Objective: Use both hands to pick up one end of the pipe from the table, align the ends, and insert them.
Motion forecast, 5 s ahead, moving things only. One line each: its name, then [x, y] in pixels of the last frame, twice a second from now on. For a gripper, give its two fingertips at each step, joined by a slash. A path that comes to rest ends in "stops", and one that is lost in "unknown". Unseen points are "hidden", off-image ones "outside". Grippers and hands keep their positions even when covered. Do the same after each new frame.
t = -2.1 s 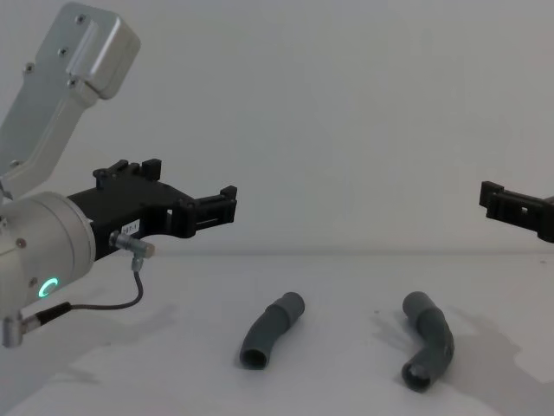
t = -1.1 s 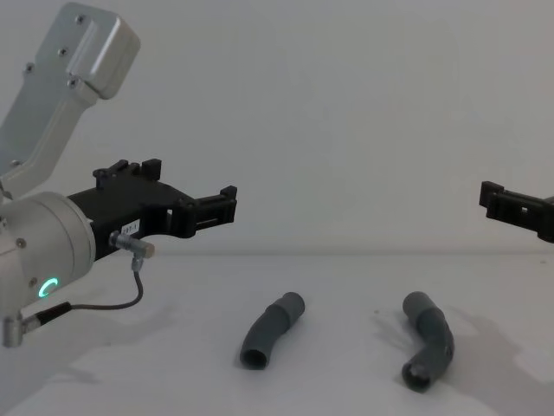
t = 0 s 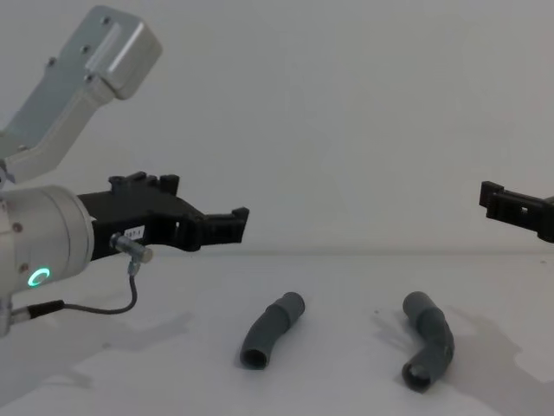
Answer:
gray hose with white connector: [274, 328] [274, 328] [274, 328] [274, 328] [274, 328] [274, 328] [274, 328] [270, 326] [266, 325] stops
left gripper: [243, 224]/[172, 185] [267, 258]/[203, 219] [281, 286]/[220, 253] [293, 301]/[237, 274] [299, 306]/[246, 281] [303, 314]/[254, 290] [308, 323]/[261, 300] [300, 323]/[270, 307] [293, 322]/[274, 310] [288, 321]/[275, 311] [288, 321]/[275, 311]

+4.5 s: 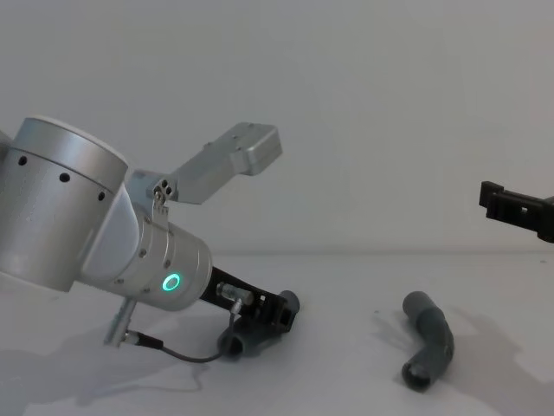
right gripper: [484, 194]/[552, 181] [481, 199]/[552, 185] [481, 238]/[552, 220] [483, 278]/[552, 257] [454, 296]/[521, 269] [427, 299]/[491, 274] [409, 305]/[468, 287] [395, 315]/[451, 299] [385, 328]/[437, 311] [384, 335]/[436, 318] [386, 340]/[438, 322]

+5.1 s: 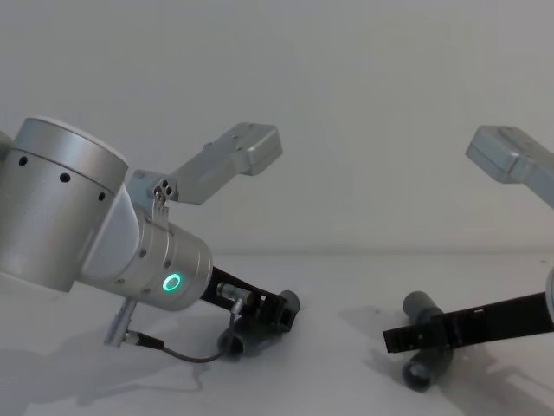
gray hose with white connector: [262, 323] [262, 323] [262, 323] [262, 323] [265, 321] [282, 301] [306, 270] [314, 245] [315, 233] [315, 224] [314, 218]
gray hose with wide socket: [434, 340] [430, 342] [429, 344] [430, 344] [432, 342] [452, 319] [484, 282] [505, 265] [504, 261] [498, 258] [494, 256]
left gripper: [288, 321]/[275, 311] [288, 321]/[275, 311] [288, 321]/[275, 311] [288, 321]/[275, 311] [292, 320]/[279, 310] [308, 302]/[296, 291] [332, 274]/[320, 261] [343, 250]/[327, 234] [344, 241]/[330, 221] [344, 235]/[332, 210] [343, 232]/[333, 203]
right gripper: [387, 341]/[438, 323] [403, 339]/[430, 326] [413, 338]/[425, 328] [414, 338]/[425, 328] [415, 336]/[427, 326] [434, 314]/[447, 302] [463, 279]/[478, 266] [490, 264]/[504, 245] [491, 263]/[504, 240] [485, 264]/[498, 238] [482, 264]/[493, 236]

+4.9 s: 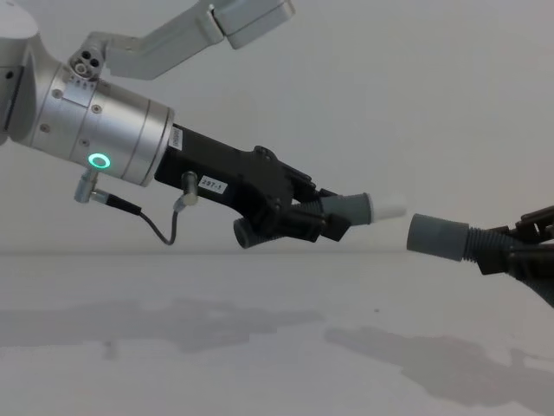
gray hose with white connector: [315, 217] [312, 221] [311, 224] [310, 227] [309, 229] [311, 233] [311, 237] [308, 235] [305, 232] [303, 238] [302, 241]
gray hose with wide socket: [493, 257] [497, 255] [496, 255] [494, 256] [493, 254] [490, 242] [484, 236] [482, 237] [483, 239] [485, 241] [486, 242]
left gripper: [344, 231]/[333, 202] [339, 237]/[331, 206] [338, 241]/[330, 209] [337, 244]/[330, 212] [336, 247]/[329, 213] [337, 250]/[331, 217] [337, 254]/[332, 221] [335, 252]/[330, 218] [333, 249]/[328, 215] [332, 256]/[327, 220] [331, 258]/[327, 223]
right gripper: [480, 264]/[493, 237] [486, 264]/[497, 235] [485, 265]/[496, 235] [483, 265]/[493, 236] [481, 263]/[491, 233] [476, 248]/[482, 219] [467, 240]/[471, 211] [465, 240]/[468, 210] [466, 243]/[470, 212] [470, 245]/[473, 214] [472, 246]/[474, 215]

